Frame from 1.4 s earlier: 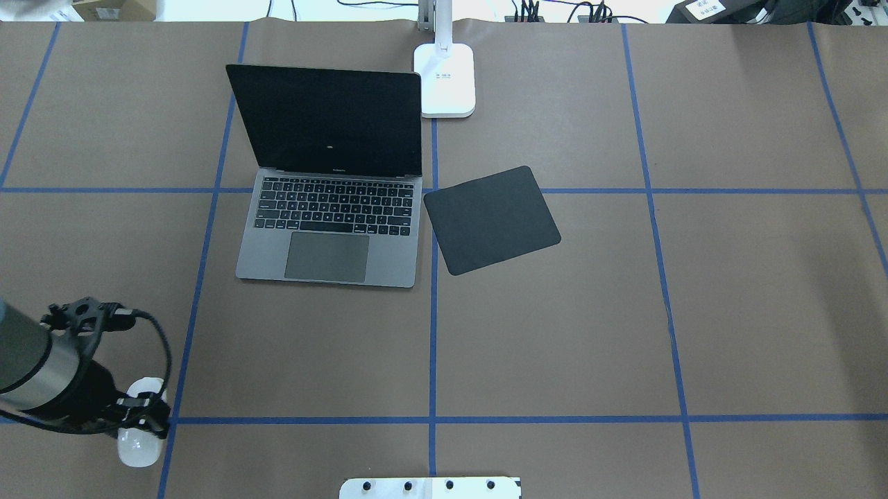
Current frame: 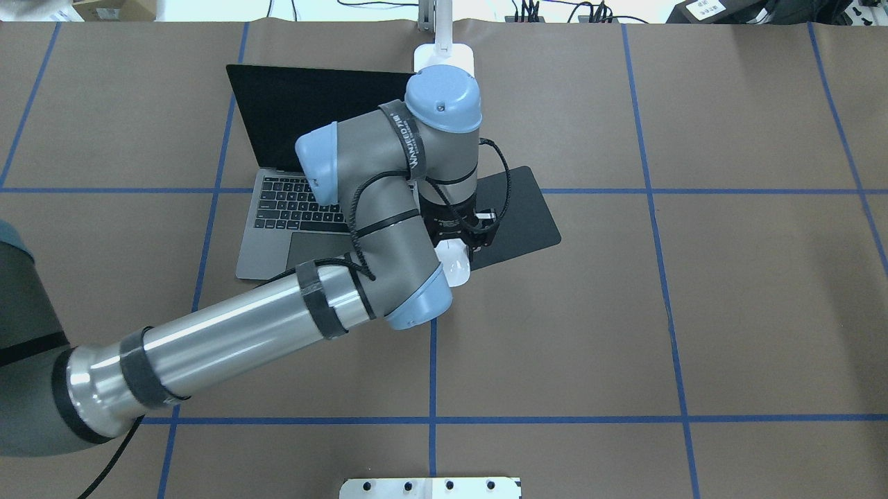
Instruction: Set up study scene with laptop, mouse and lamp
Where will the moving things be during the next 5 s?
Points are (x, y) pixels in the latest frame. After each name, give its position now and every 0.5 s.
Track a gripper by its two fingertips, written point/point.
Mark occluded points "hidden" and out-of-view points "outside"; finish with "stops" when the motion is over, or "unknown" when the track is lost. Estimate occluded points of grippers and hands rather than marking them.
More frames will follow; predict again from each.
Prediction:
white computer mouse: (451, 256) (456, 246) (460, 235) (463, 227) stops
robot's left gripper: (430, 261)/(465, 257) (447, 238)/(480, 233) (447, 231)/(482, 226) (440, 226)/(490, 220) (392, 224)/(444, 221) (245, 218)/(301, 226) (48, 194)/(104, 216) outside outside outside outside

